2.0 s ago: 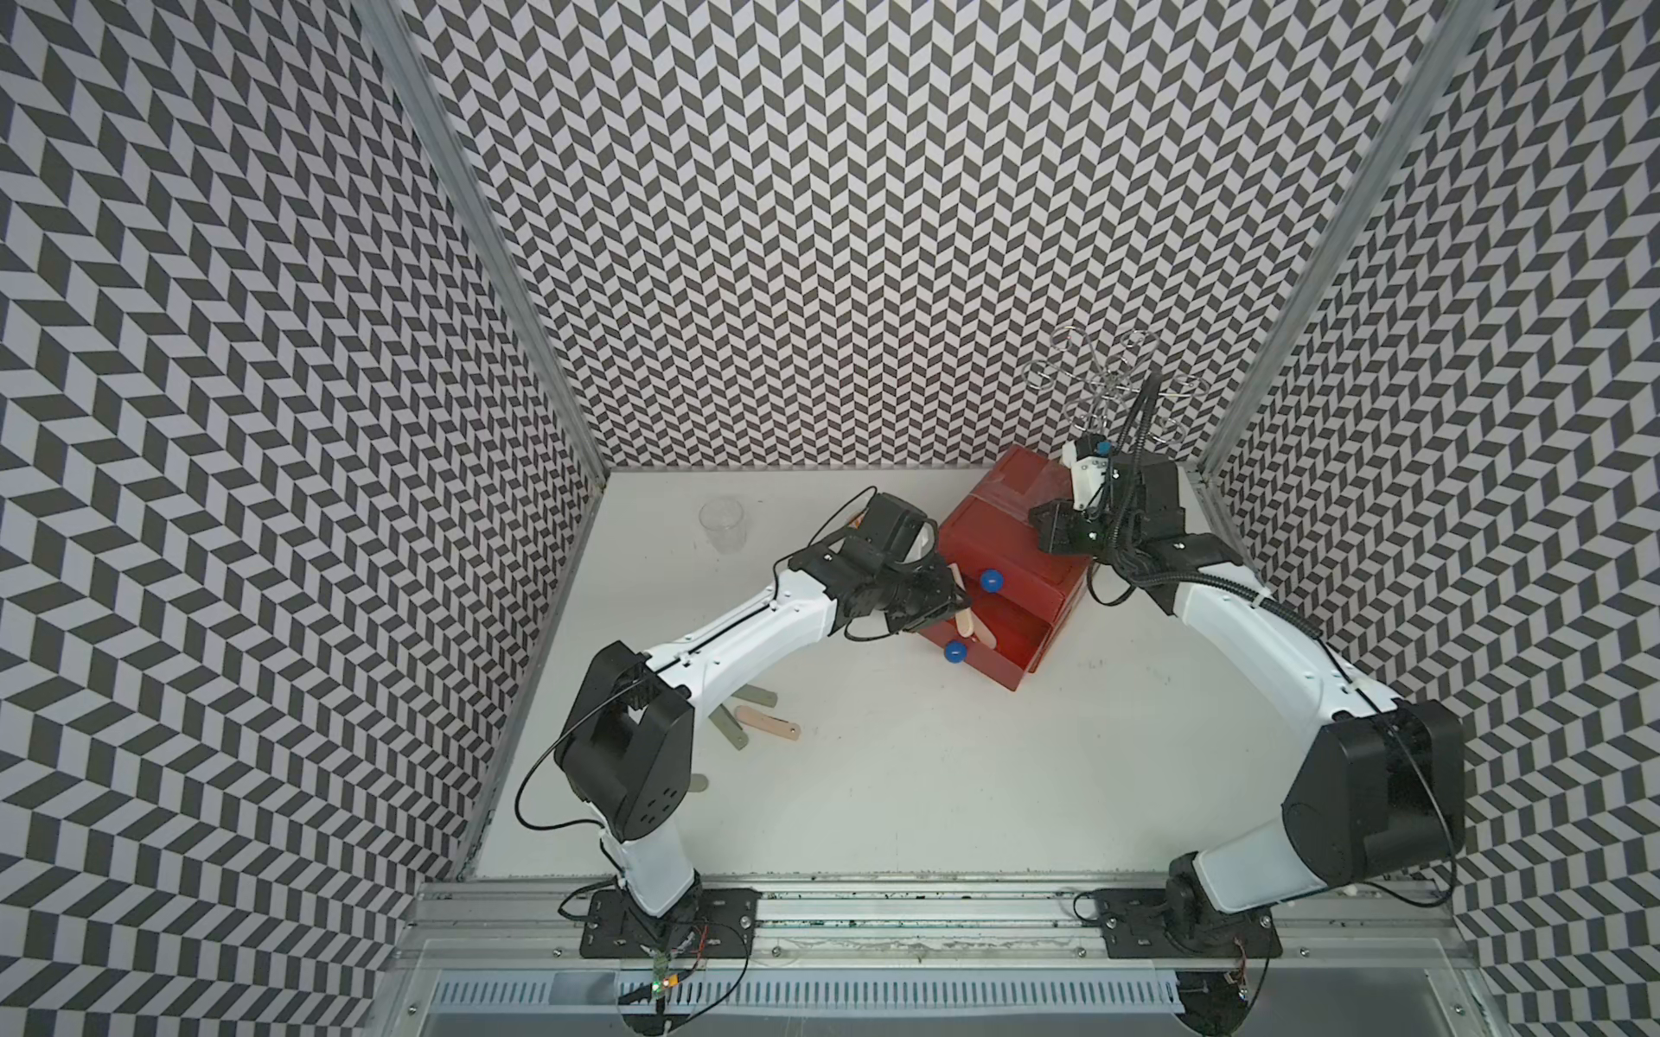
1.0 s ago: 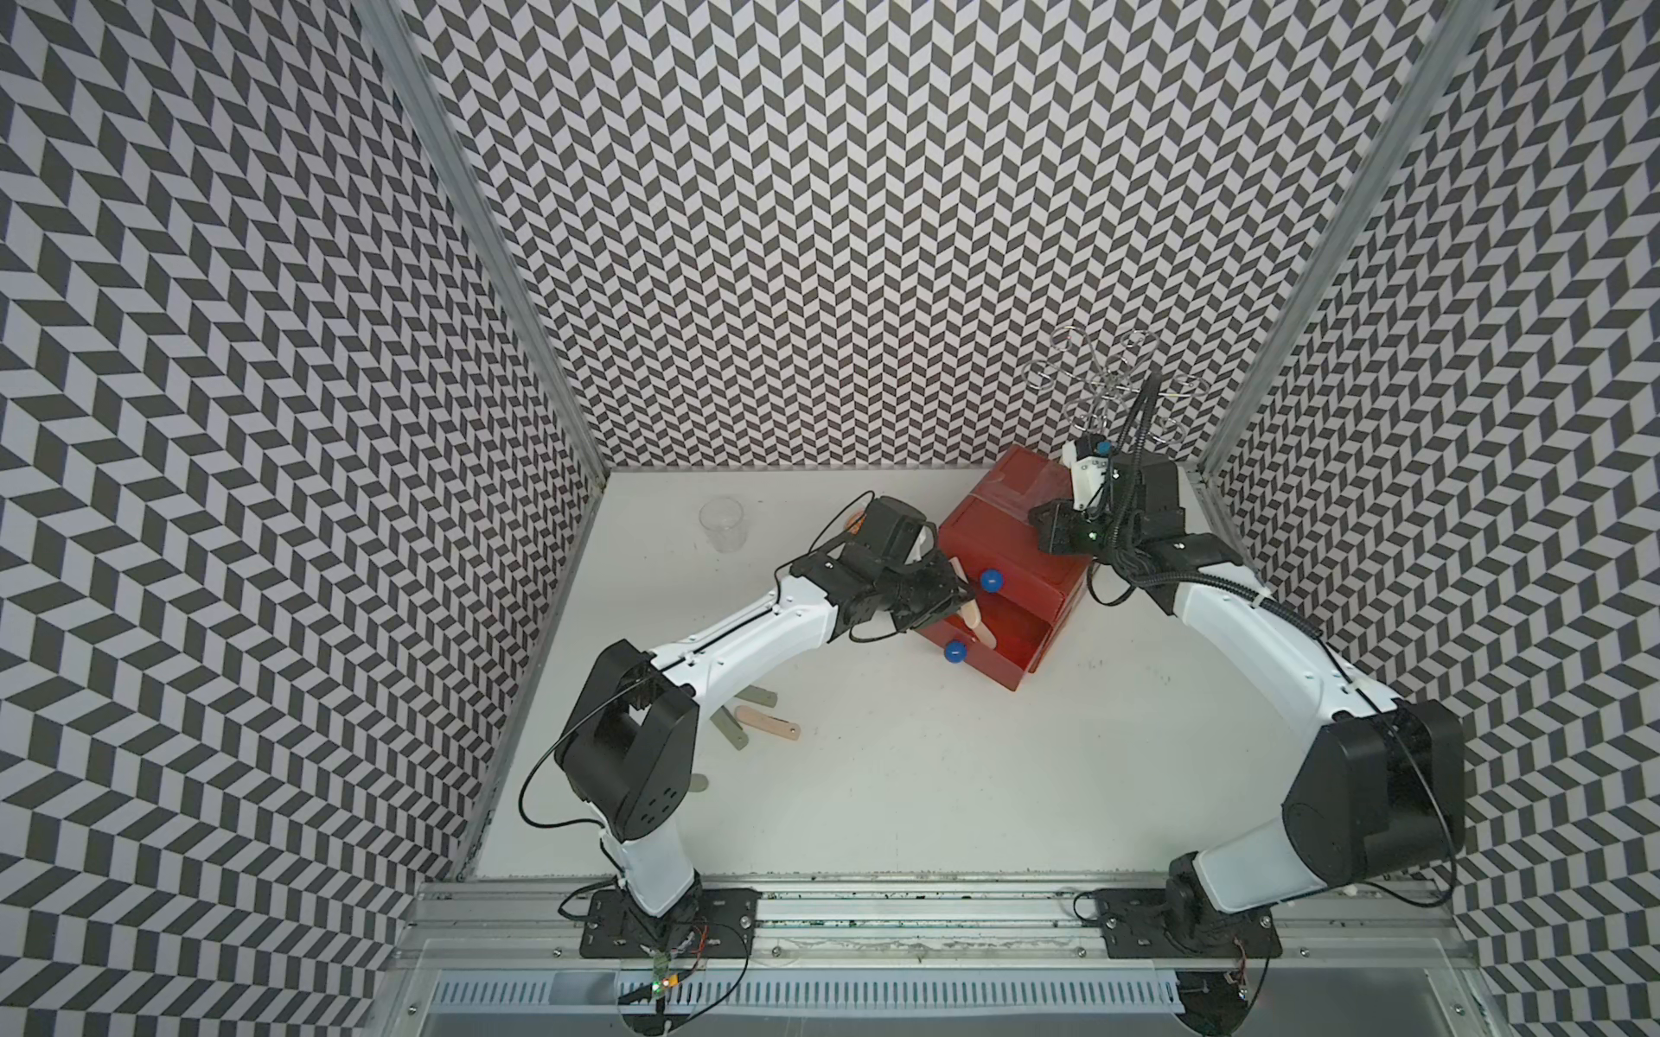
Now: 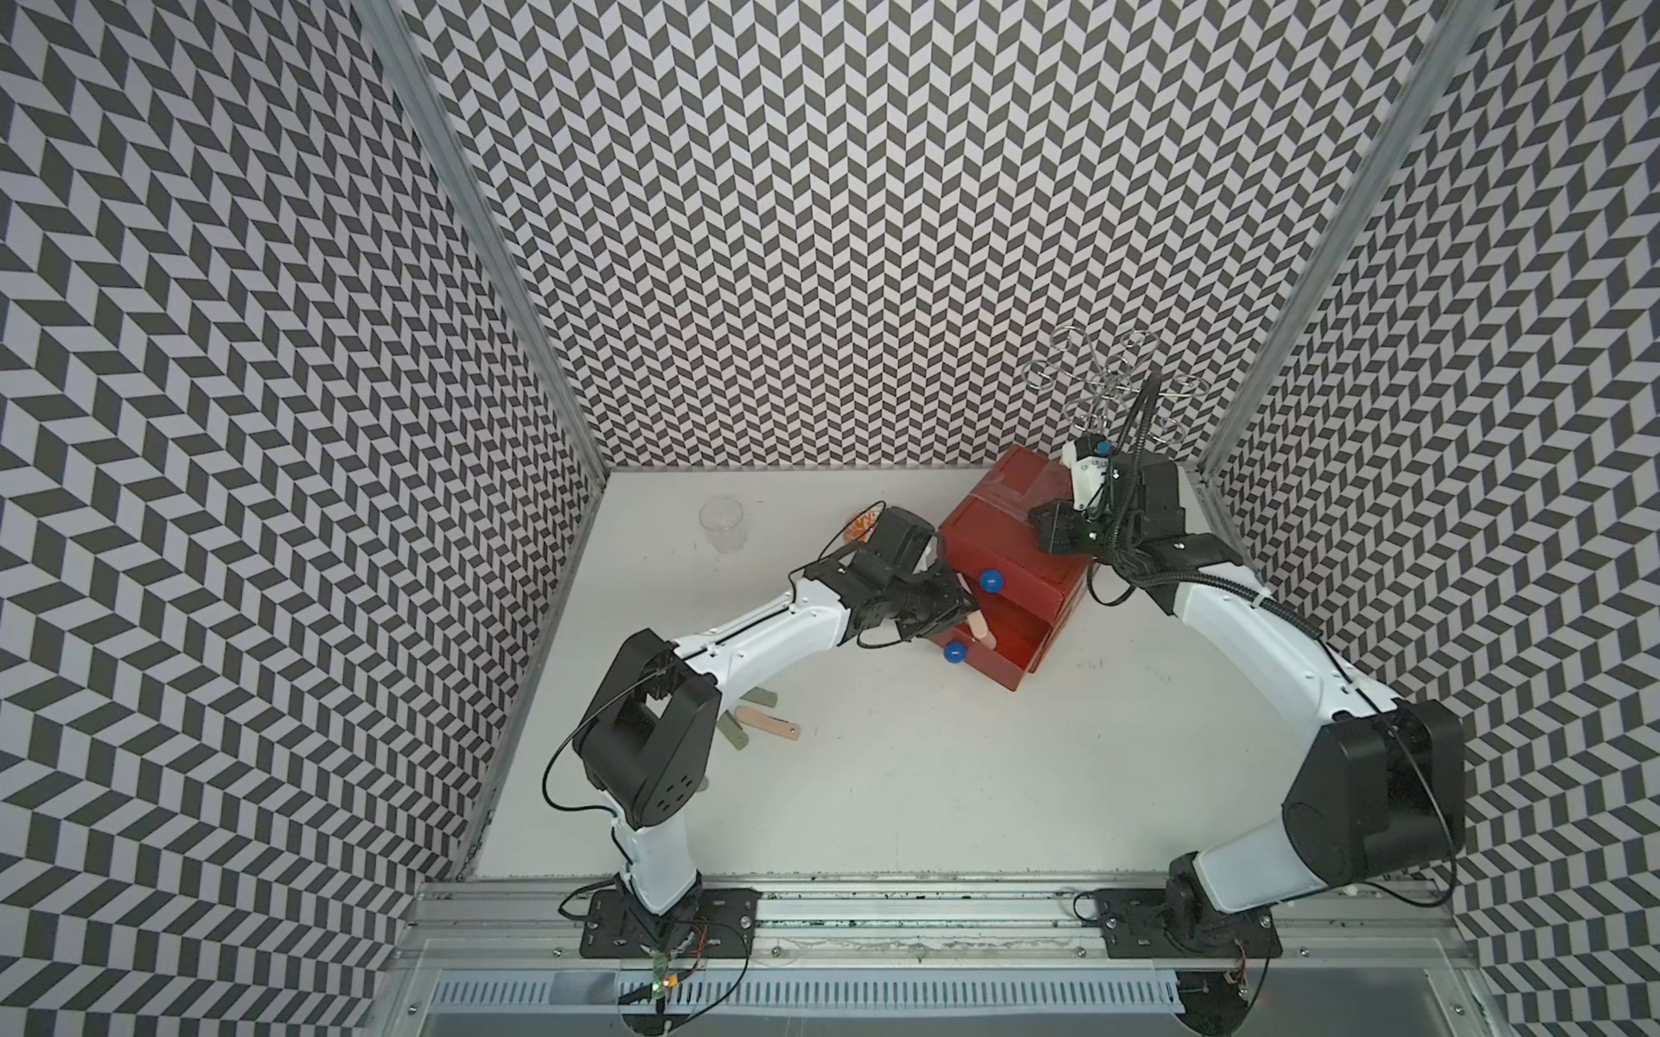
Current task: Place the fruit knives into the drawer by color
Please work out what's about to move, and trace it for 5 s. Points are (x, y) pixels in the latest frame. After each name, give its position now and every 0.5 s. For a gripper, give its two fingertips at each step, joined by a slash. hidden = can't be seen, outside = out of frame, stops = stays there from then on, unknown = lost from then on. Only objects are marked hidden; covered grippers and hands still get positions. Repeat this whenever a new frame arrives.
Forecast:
left gripper: (957, 622)/(975, 601) (892, 652)/(912, 630) (827, 681)/(849, 658) (763, 710)/(786, 687) (758, 722)/(779, 698) (755, 731)/(776, 707) (756, 734)/(776, 710) (759, 733)/(776, 712) (765, 730)/(778, 715) (778, 725)/(791, 713) (793, 723)/(806, 713)

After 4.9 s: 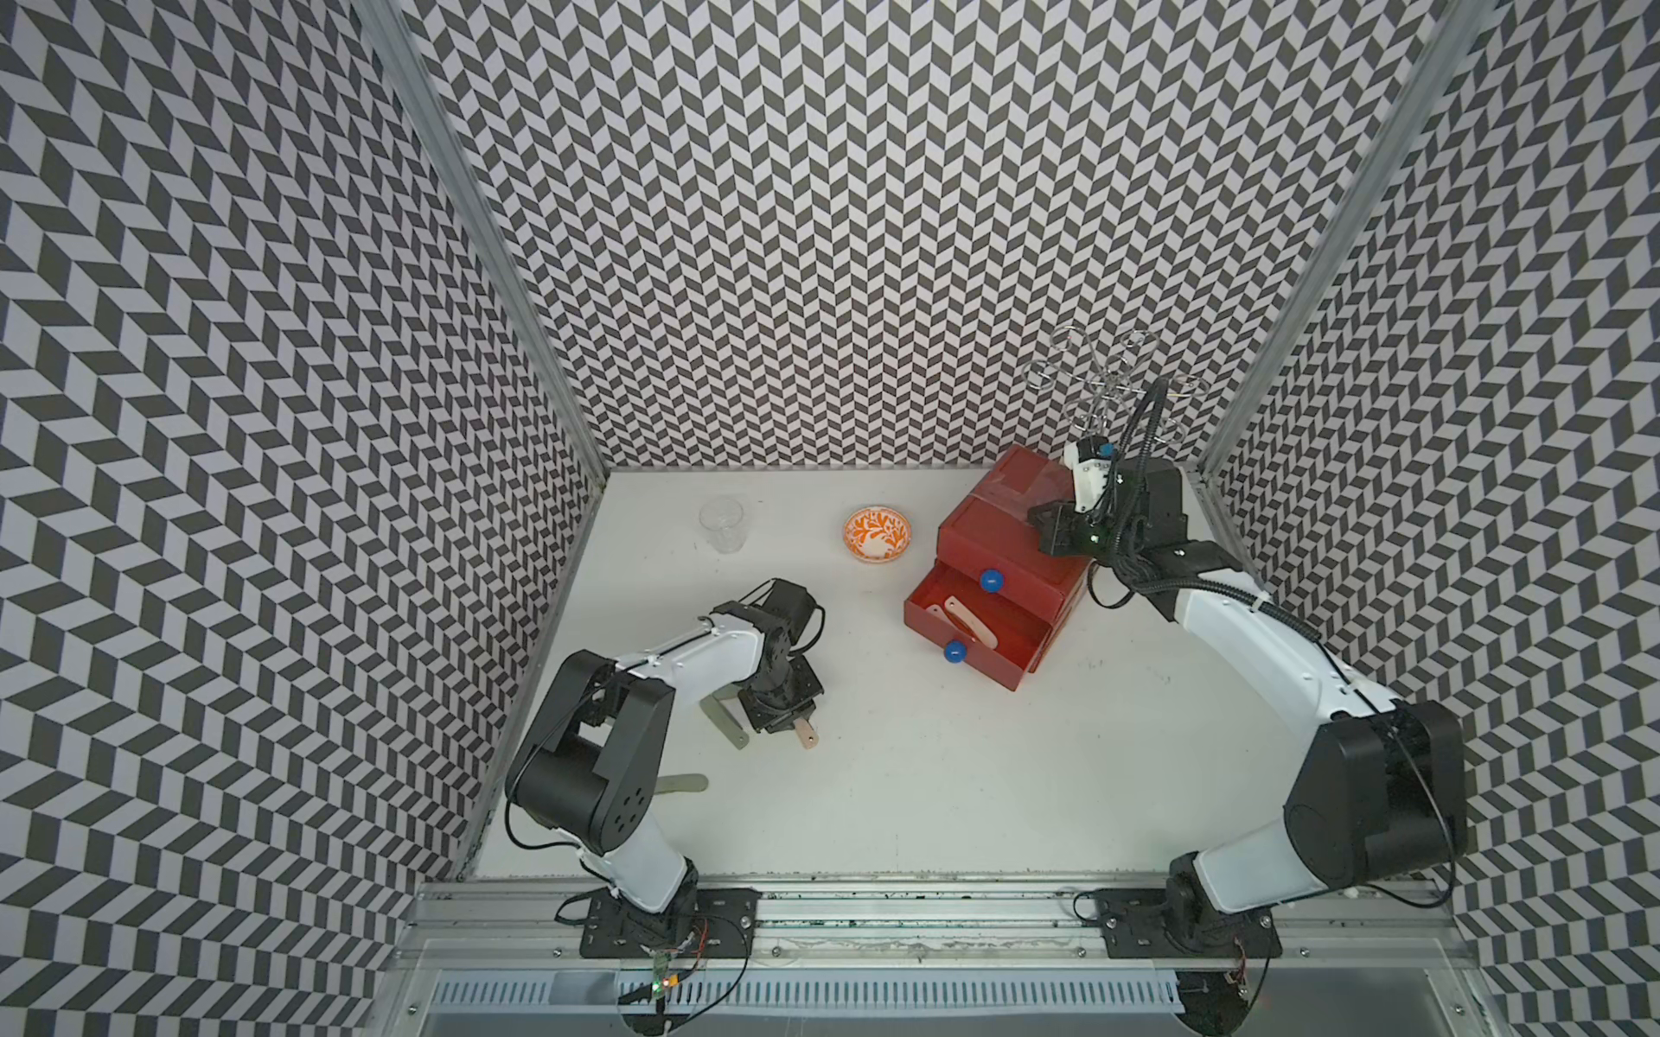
pink fruit knife: (796, 718) (802, 716) (804, 715) (802, 711) (813, 688) (828, 656) (844, 625) (894, 598) (937, 597) (963, 606) (970, 614)
left gripper: (791, 723)/(804, 713) (797, 721)/(810, 713) (799, 720)/(812, 712) (797, 716)/(810, 709) (808, 695)/(821, 686) (825, 666)/(838, 655) (841, 638)/(854, 625) (889, 609)/(902, 596) (930, 605)/(943, 592) (956, 611)/(966, 598) (962, 619)/(972, 606)

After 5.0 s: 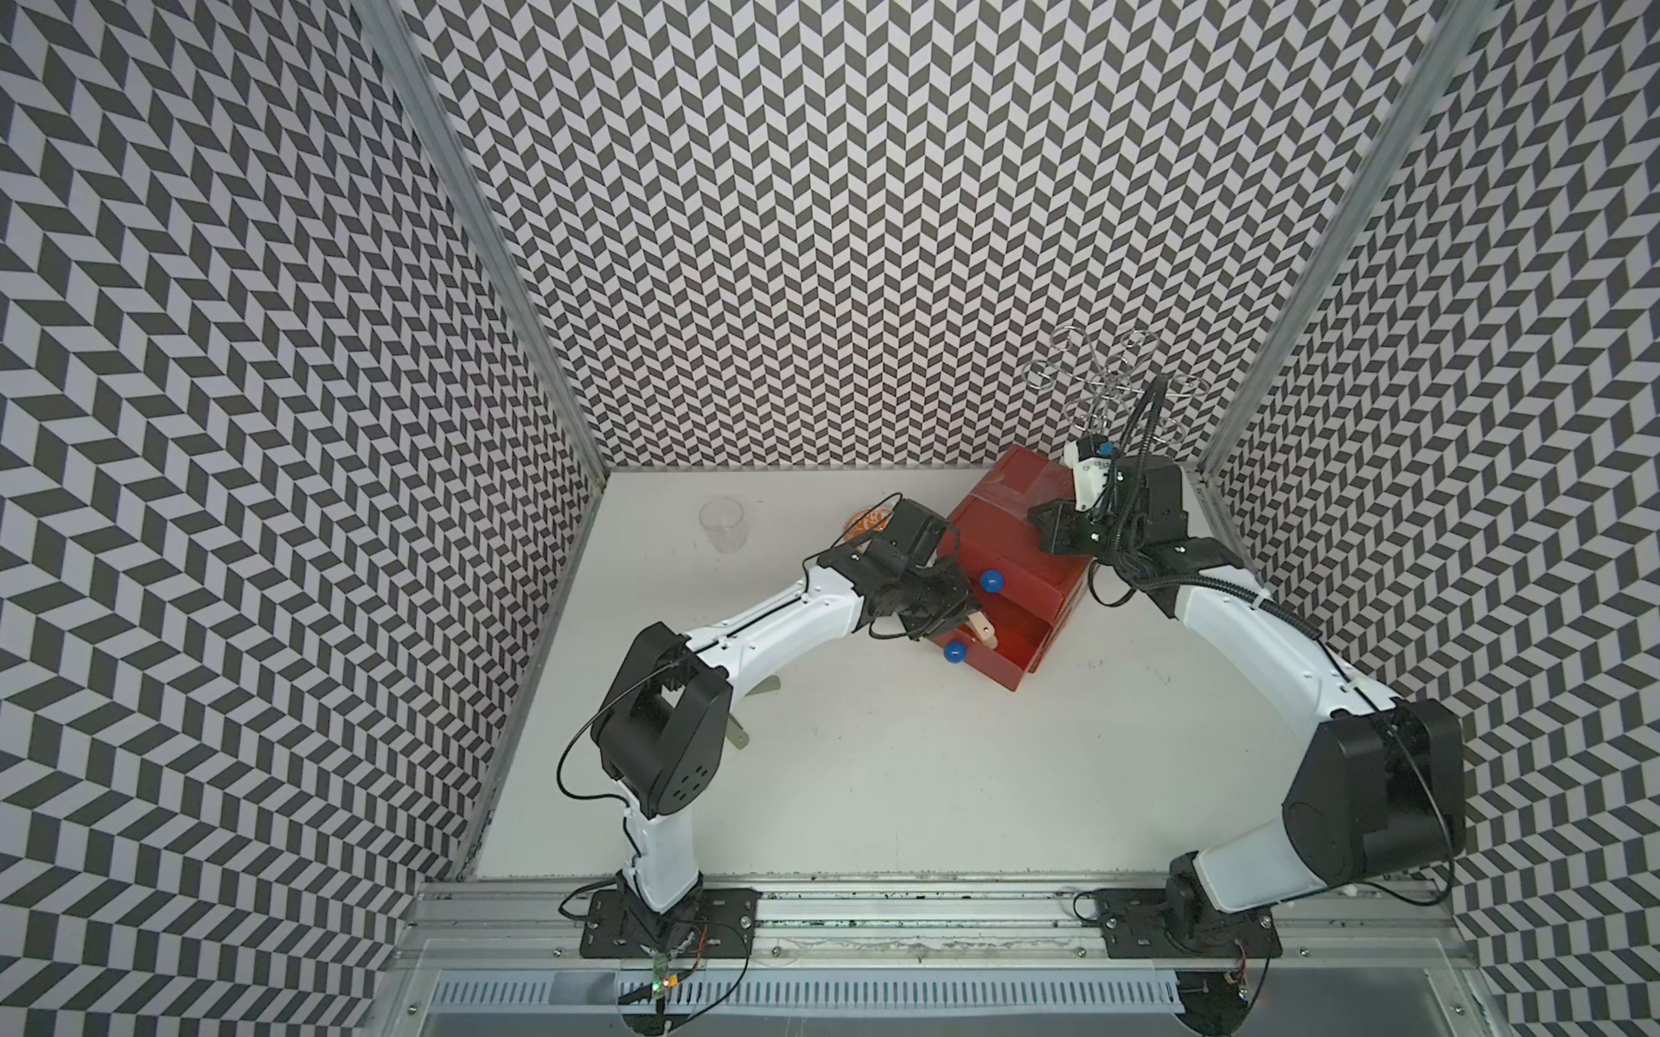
red drawer with blue knob: (978, 627) (978, 627) (978, 627) (978, 627) (978, 627) (978, 627) (978, 627) (982, 622) (992, 609) (999, 599) (1004, 594)
left gripper: (962, 620)/(973, 607) (962, 622)/(975, 609) (957, 630)/(978, 607) (924, 628)/(941, 609) (914, 641)/(928, 628) (928, 651)/(935, 641) (934, 651)/(942, 640) (939, 637)/(947, 627) (952, 623)/(960, 612) (963, 612)/(971, 602) (970, 607)/(978, 596)

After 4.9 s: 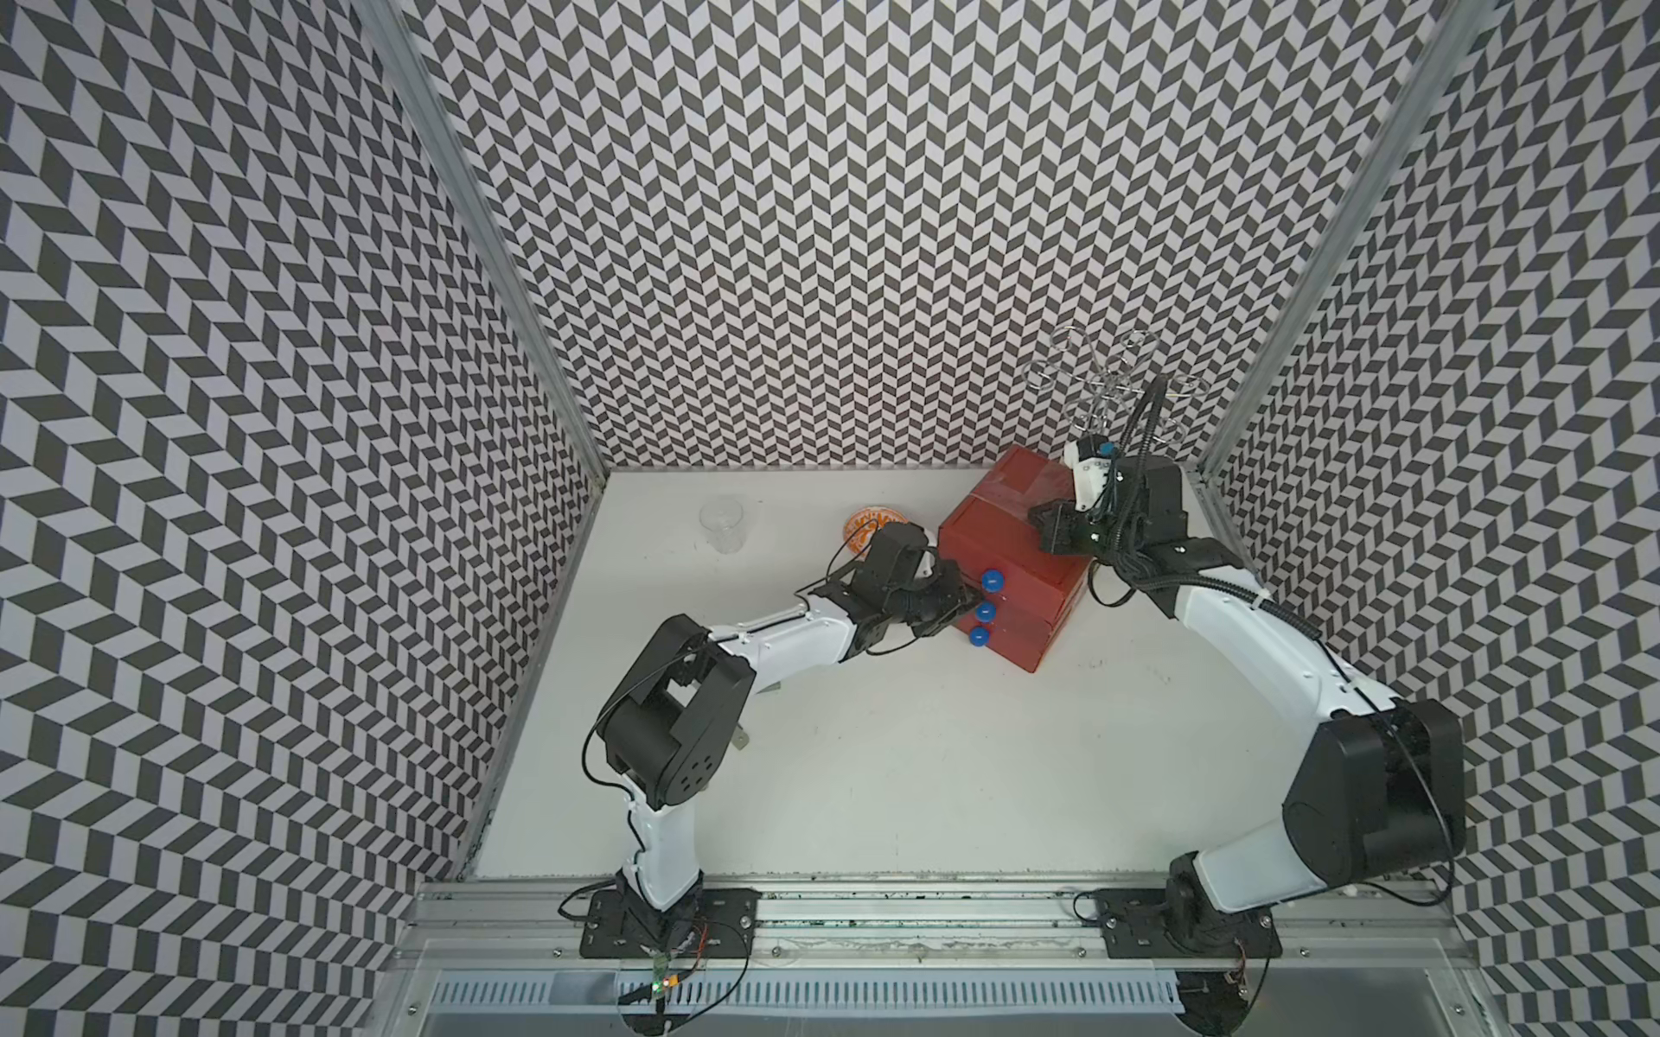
left gripper: (970, 607)/(978, 596) (970, 607)/(978, 596) (970, 601)/(978, 588) (967, 633)/(976, 617) (967, 657)/(976, 639) (975, 652)/(981, 632) stops

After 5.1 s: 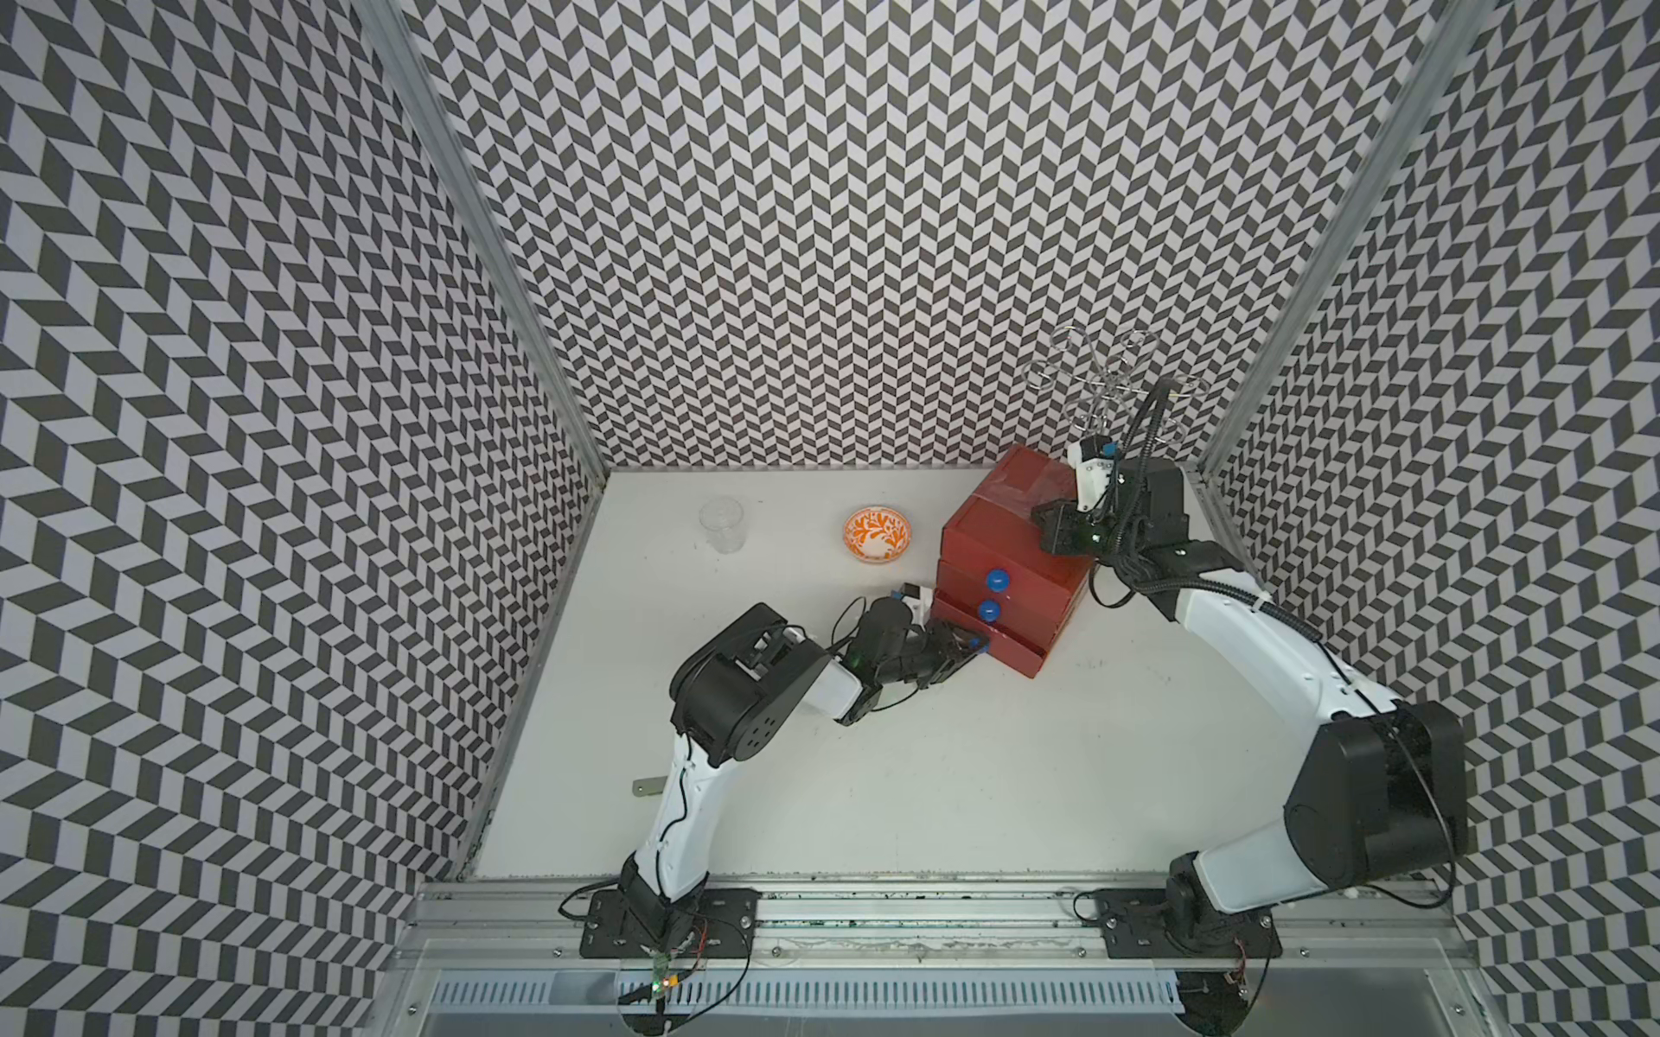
red drawer with blue knob: (996, 625) (980, 648) stops
left gripper: (980, 648)/(986, 635) (957, 682)/(965, 666) (947, 695)/(954, 677) (940, 695)/(947, 675) (918, 703)/(929, 682) (860, 710)/(876, 688) (789, 709)/(811, 686) (729, 714)/(755, 691) (718, 723)/(743, 702) (713, 729)/(738, 710) (713, 733)/(731, 716)

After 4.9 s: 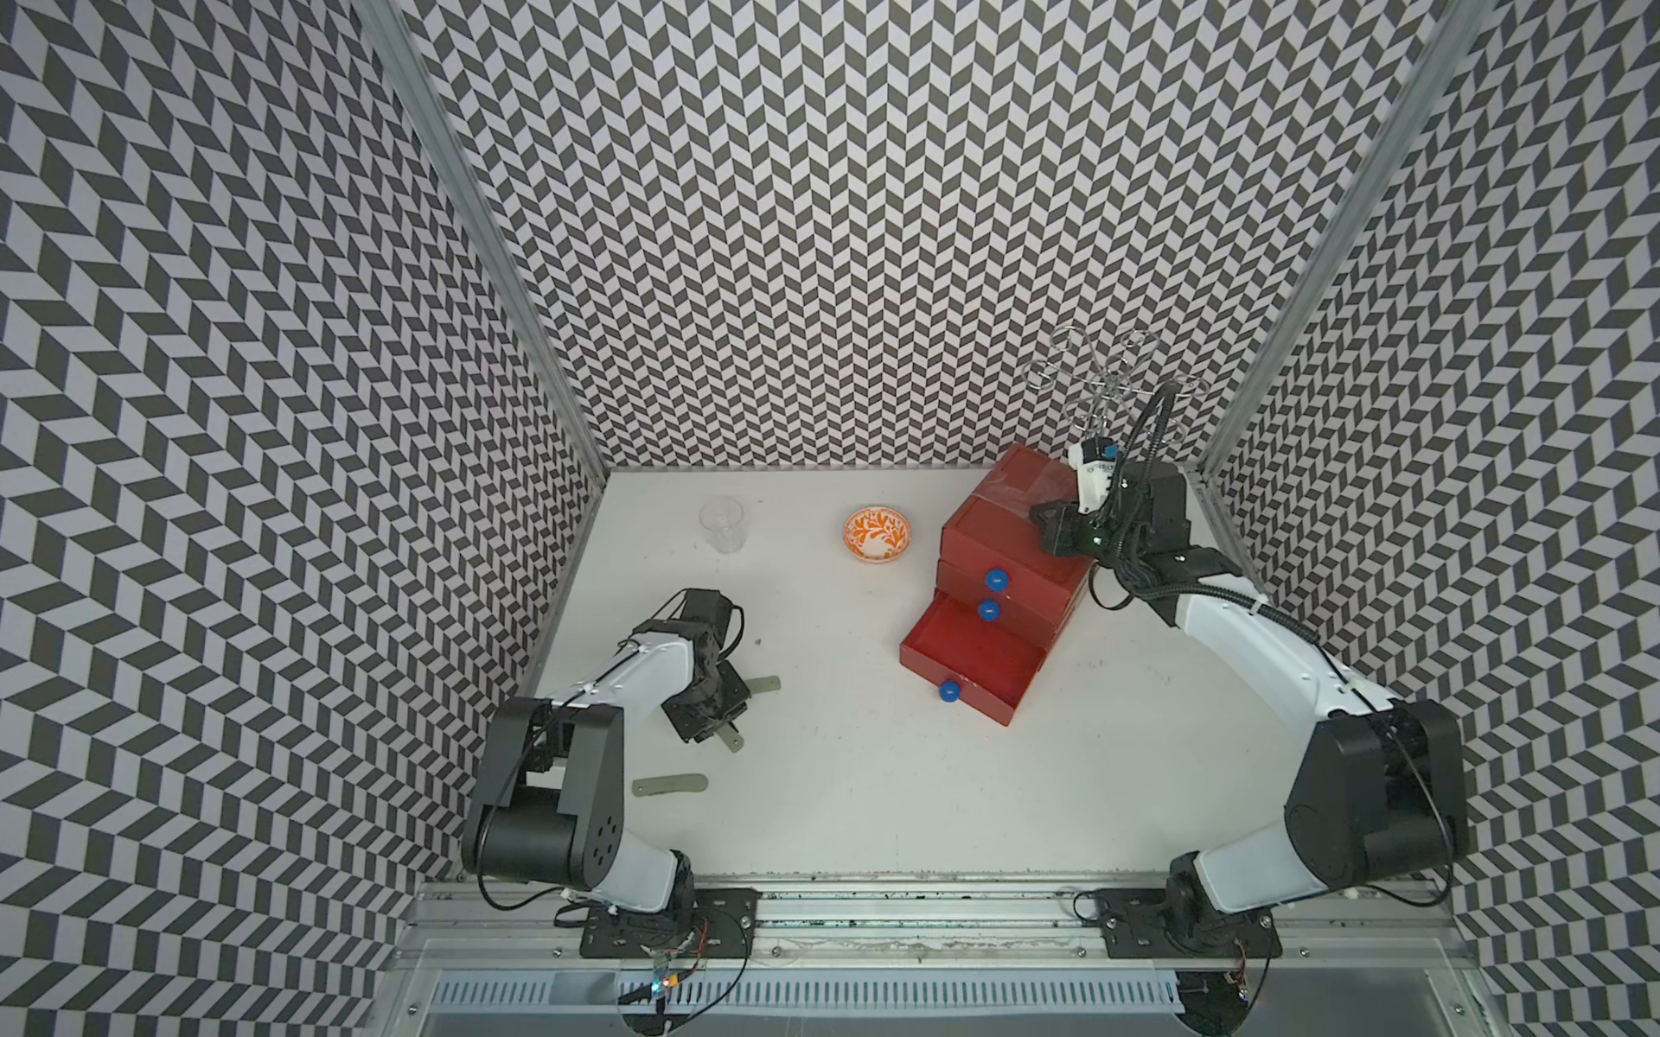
green fruit knife: (721, 723) (718, 723) (718, 723) (731, 721) (780, 692) (853, 655) (912, 636) (943, 642) (960, 649) stops
left gripper: (713, 734)/(731, 716) (713, 728)/(726, 718) (713, 728)/(726, 718) (726, 726)/(739, 716) (774, 699)/(790, 689) (850, 663)/(864, 653) (907, 643)/(920, 630) (938, 649)/(951, 637) (952, 653)/(965, 642) stops

